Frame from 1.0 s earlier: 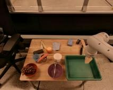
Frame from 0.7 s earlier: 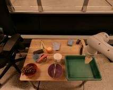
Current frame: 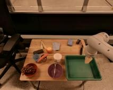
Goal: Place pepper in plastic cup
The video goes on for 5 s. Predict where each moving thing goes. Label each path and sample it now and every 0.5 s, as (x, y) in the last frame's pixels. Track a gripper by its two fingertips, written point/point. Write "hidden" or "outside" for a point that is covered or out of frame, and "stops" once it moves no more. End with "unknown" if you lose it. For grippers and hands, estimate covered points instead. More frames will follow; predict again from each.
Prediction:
robot's right gripper: (87, 64)/(84, 53) (87, 64)/(84, 53) (87, 62)/(83, 52) (76, 60)/(71, 50) (74, 60)/(69, 50) (68, 55)/(62, 46) (59, 51)/(52, 43) (58, 52)/(51, 44) (50, 54)/(43, 47) (47, 57)/(40, 51) (49, 58)/(42, 53)

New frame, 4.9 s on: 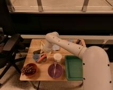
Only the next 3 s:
red-orange pepper: (42, 58) (42, 59) (42, 57) (41, 51) (39, 50) (39, 53) (39, 55)
robot's right gripper: (48, 58)/(41, 52) (47, 57)/(44, 54) (46, 53)/(45, 53) (46, 47)/(45, 47) (42, 47)/(42, 46) (43, 50)/(42, 49) (45, 54)/(39, 49)

